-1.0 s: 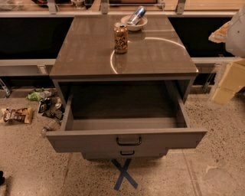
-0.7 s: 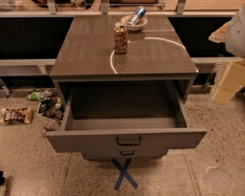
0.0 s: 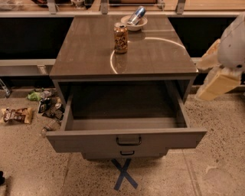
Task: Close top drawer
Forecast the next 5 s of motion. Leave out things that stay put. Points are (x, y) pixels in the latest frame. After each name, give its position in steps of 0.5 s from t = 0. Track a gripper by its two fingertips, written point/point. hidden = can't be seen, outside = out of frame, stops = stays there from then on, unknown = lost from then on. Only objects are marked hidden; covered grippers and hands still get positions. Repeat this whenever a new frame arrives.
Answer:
gray drawer with black handle: (126, 119) (126, 119) (126, 119) (126, 119) (126, 119) (126, 119) (126, 119) (126, 118) (126, 118) (125, 115) (125, 111)
robot gripper: (197, 66)/(197, 98) (182, 100)/(183, 110) (173, 123)/(173, 128) (171, 129)/(171, 133) (167, 138)/(167, 142) (163, 145)/(163, 149) (161, 144)/(161, 148) (159, 141)/(159, 145) (156, 139)/(157, 142) (155, 134)/(155, 138) (155, 128)/(155, 132)

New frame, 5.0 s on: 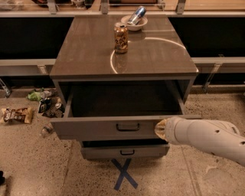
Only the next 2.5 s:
gray drawer with black handle: (125, 111) (125, 106) (125, 103) (125, 100) (124, 99) (124, 98)
robot gripper: (155, 128)/(155, 132) (154, 119)/(155, 123) (152, 113)/(152, 116) (152, 109)/(152, 113) (152, 107)/(152, 111) (154, 108)/(155, 111)

